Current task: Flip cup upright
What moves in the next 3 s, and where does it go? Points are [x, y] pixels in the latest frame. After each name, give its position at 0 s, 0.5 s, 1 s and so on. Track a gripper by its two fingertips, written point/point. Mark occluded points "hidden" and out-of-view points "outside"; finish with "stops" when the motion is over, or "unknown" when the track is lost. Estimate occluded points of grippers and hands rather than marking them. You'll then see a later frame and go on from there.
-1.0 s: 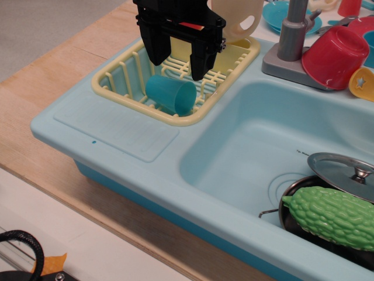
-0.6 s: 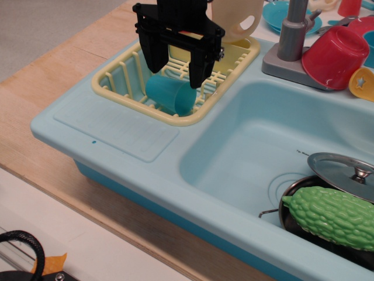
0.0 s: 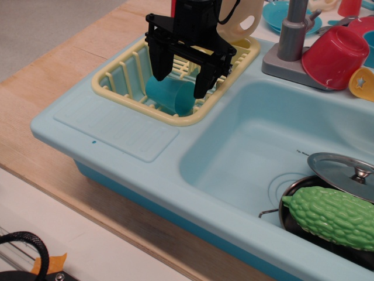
teal plastic cup: [171, 95] [172, 95] [172, 93] [167, 90] [163, 86] [182, 69] [182, 74]
black robot gripper: [160, 81]/[198, 98] [160, 82]/[197, 100] [162, 78]/[189, 91] [158, 73]/[176, 81] [154, 68]/[163, 71] [164, 52]/[174, 54] [161, 61]/[171, 61]

